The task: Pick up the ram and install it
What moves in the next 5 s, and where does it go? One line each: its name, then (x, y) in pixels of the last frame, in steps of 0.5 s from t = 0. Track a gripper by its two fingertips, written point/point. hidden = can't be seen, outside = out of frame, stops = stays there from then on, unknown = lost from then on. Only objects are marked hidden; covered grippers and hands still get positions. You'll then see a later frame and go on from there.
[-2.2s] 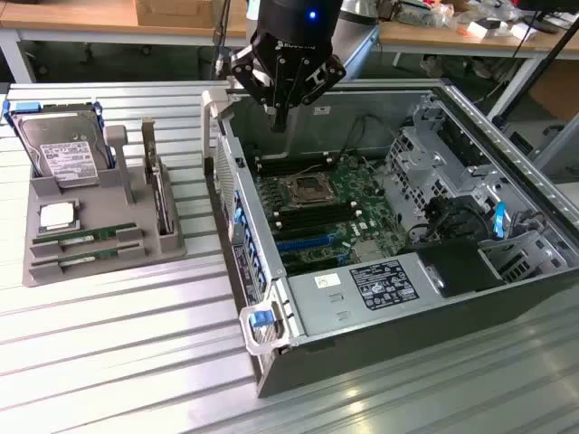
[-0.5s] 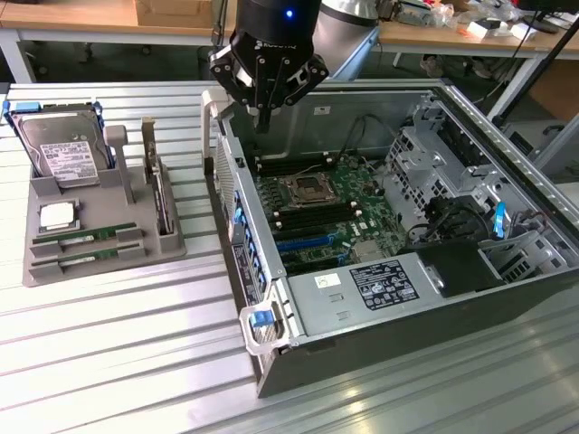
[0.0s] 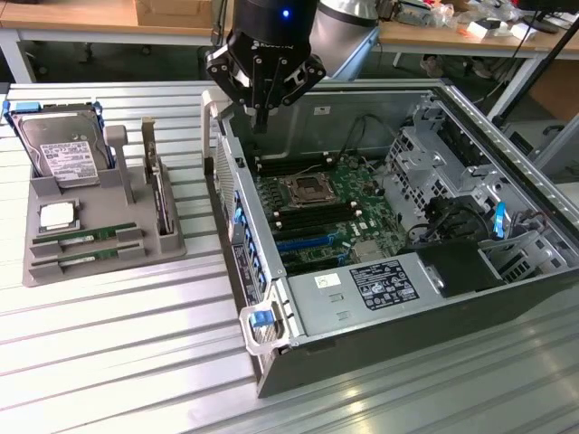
gripper: (260, 131)/(259, 131) (255, 131)/(254, 131) (250, 131)/(249, 131) (245, 132)/(244, 132) (240, 132)/(240, 132) (235, 133)/(234, 133) (230, 133)/(230, 133) (226, 134)/(226, 134) (223, 134)/(222, 134) stops

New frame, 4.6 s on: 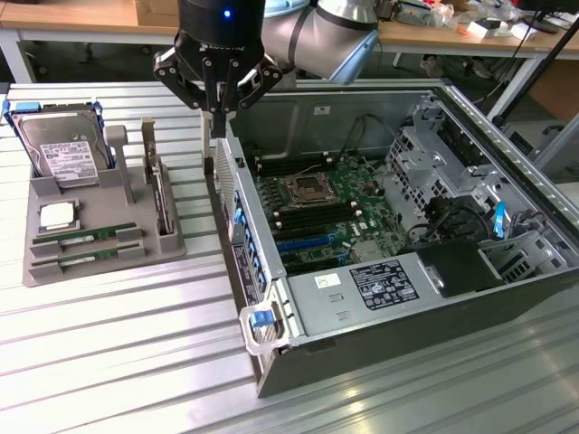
gripper: (221, 135)/(220, 135) (219, 135)/(218, 135) (216, 136)/(215, 136) (210, 136)/(210, 136) (207, 137)/(207, 137) (205, 137)/(204, 137) (202, 137)/(201, 137) (201, 138)/(200, 138) (199, 138)/(198, 138) (195, 138)/(195, 138) (194, 139)/(193, 139)

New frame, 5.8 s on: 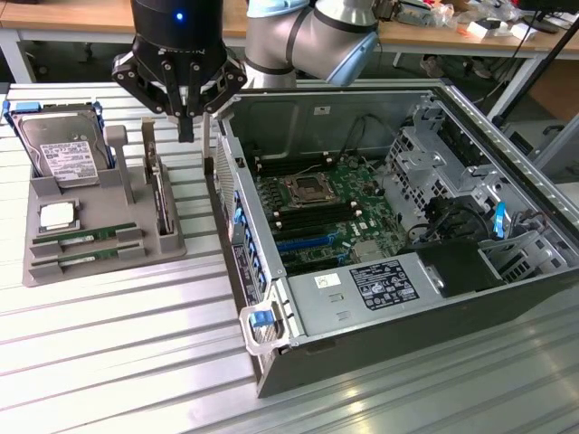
gripper: (190, 139)/(189, 139) (187, 140)/(186, 140) (183, 140)/(183, 140) (179, 141)/(178, 141) (175, 142)/(174, 142) (172, 142)/(171, 142) (170, 143)/(169, 143) (167, 143)/(166, 143) (165, 144)/(164, 144) stops

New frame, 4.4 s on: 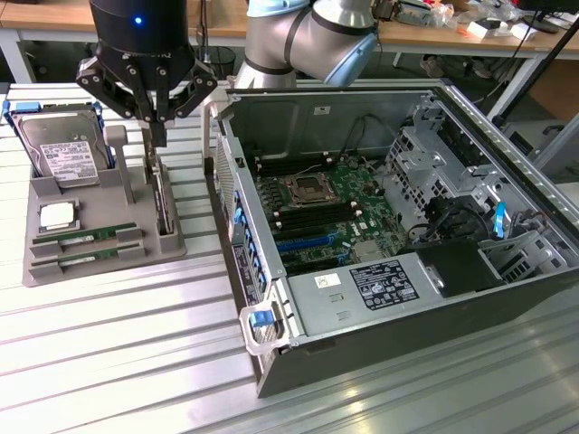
gripper: (163, 144)/(162, 144) (162, 144)/(161, 144) (158, 145)/(158, 145) (156, 145)/(155, 145) (154, 146)/(153, 146) (152, 146)/(151, 146) (150, 147)/(149, 147) (149, 147)/(148, 147) (146, 147)/(145, 147) (138, 148)/(138, 148) (136, 148)/(136, 148)

